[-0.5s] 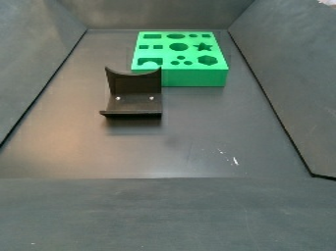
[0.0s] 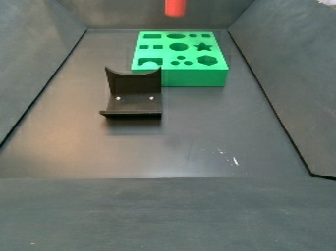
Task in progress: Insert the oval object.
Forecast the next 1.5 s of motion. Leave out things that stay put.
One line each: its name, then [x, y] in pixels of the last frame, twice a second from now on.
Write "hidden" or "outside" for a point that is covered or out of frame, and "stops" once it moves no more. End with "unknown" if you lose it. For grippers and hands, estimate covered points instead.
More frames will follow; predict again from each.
red oval peg: [175, 6] [177, 14] [179, 18] [181, 18]

